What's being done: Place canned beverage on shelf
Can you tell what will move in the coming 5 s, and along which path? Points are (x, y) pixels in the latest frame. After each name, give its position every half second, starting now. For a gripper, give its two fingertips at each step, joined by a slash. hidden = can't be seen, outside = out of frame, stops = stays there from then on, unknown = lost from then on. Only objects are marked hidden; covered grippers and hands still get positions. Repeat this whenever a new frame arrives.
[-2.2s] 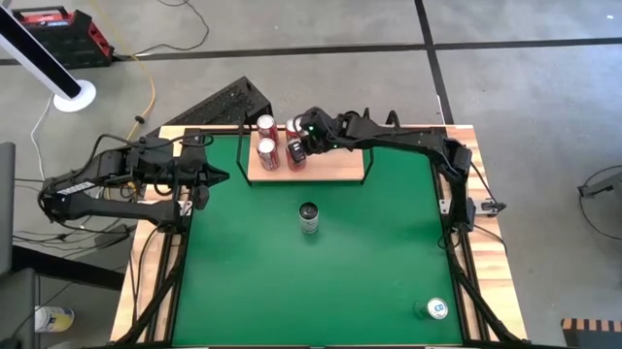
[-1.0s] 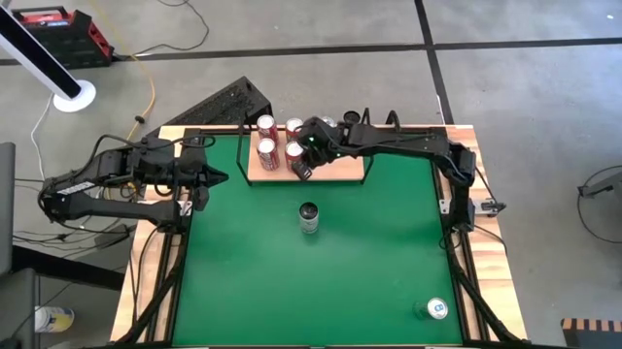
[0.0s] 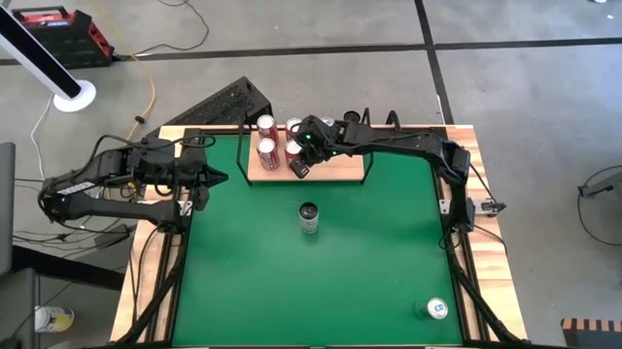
robot's right gripper: (298, 158)/(298, 158) (294, 159)/(294, 158) (292, 152)/(292, 152) (323, 184)/(324, 183) (397, 263)/(397, 262) (445, 295)/(452, 290) (435, 307)/(459, 291) (425, 315)/(448, 299) (423, 320)/(445, 306) (430, 318)/(443, 307) (396, 257)/(407, 245)

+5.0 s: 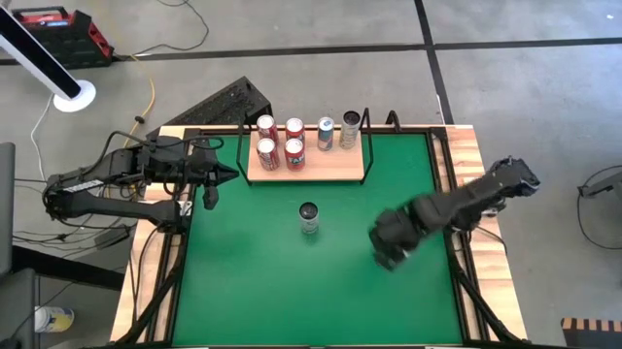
slim green can: hidden (346, 172) (337, 163) stops
robot's right gripper: (396, 257)/(407, 245) (356, 180)/(366, 170) (340, 162)/(347, 149) (339, 162)/(345, 149) (338, 163)/(345, 149) (338, 163)/(345, 149) (338, 164)/(346, 146) (343, 159)/(352, 140) (346, 172)/(353, 154) (345, 173)/(347, 168) (338, 166)/(338, 166)

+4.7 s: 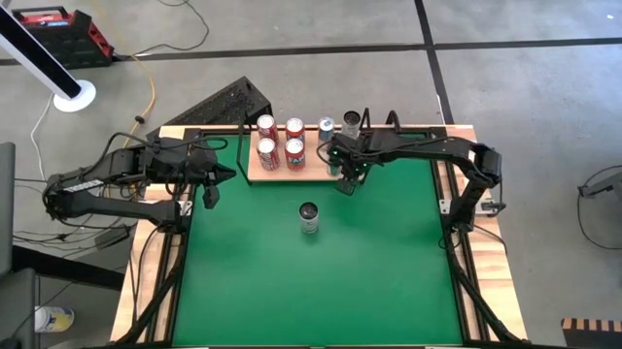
robot's left gripper: (236, 172)/(237, 173) (236, 172)/(237, 173) (236, 172)/(236, 173) (236, 172)/(236, 173) (236, 171)/(236, 171) (236, 170)/(236, 171) (236, 171)/(236, 172) (262, 187)/(262, 187) (303, 214)/(302, 215) (312, 209)/(310, 224) (310, 196)/(307, 224)
robot's right gripper: (345, 173)/(345, 172) (336, 166)/(336, 165) (340, 160)/(341, 159) (337, 158)/(337, 158) (334, 159)/(334, 159) (330, 165)/(330, 165) (328, 162)/(328, 162) (341, 183)/(341, 182) (377, 199)/(377, 198) (379, 203)/(379, 202) (377, 194)/(377, 194)

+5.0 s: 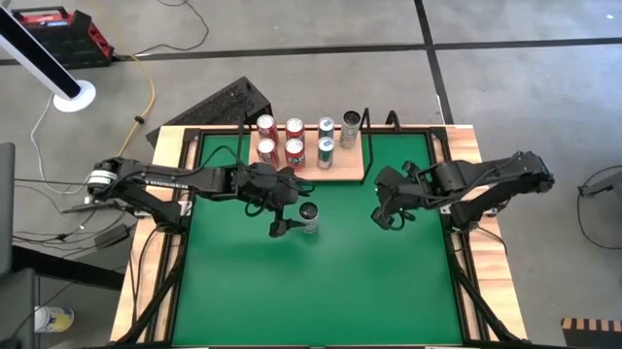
silver can with black top: (309, 218) (309, 218) (309, 218) (309, 218) (313, 213) (325, 195) (344, 167) (348, 161) stops
robot's left gripper: (310, 196)/(307, 224) (318, 202)/(318, 228) (317, 204)/(320, 228) (313, 199)/(316, 224) (312, 203)/(313, 222) (326, 181)/(328, 197) (346, 152)/(346, 168) (352, 146)/(353, 161) (352, 143)/(353, 161) (356, 137)/(358, 158) (353, 126)/(356, 148)
robot's right gripper: (377, 194)/(377, 194) (380, 186)/(380, 185) (383, 178)/(383, 178) (380, 177)/(380, 176) (380, 177)/(380, 176) (383, 177)/(383, 177) (391, 181)/(391, 180) (396, 178)/(396, 178) (396, 178)/(396, 177) (395, 178)/(396, 177) (382, 174)/(383, 174)

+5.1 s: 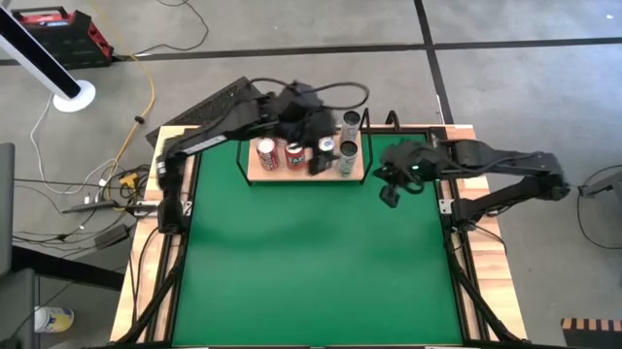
robot's left gripper: (343, 130)/(345, 153) (278, 161)/(279, 169) (270, 184)/(270, 184) (269, 180)/(269, 180) (268, 178)/(268, 178) (266, 178)/(266, 178) (238, 175)/(238, 175) (247, 188)/(247, 188) (251, 199)/(251, 199) (252, 198)/(252, 198) (255, 203)/(255, 203)
robot's right gripper: (374, 173)/(374, 173) (341, 175)/(342, 175) (339, 164)/(340, 163) (344, 153)/(344, 152) (342, 156)/(343, 156) (355, 160)/(355, 159) (384, 174)/(384, 173) (378, 196)/(378, 195) (384, 203)/(384, 202) (391, 206)/(391, 206) (387, 207)/(387, 207)

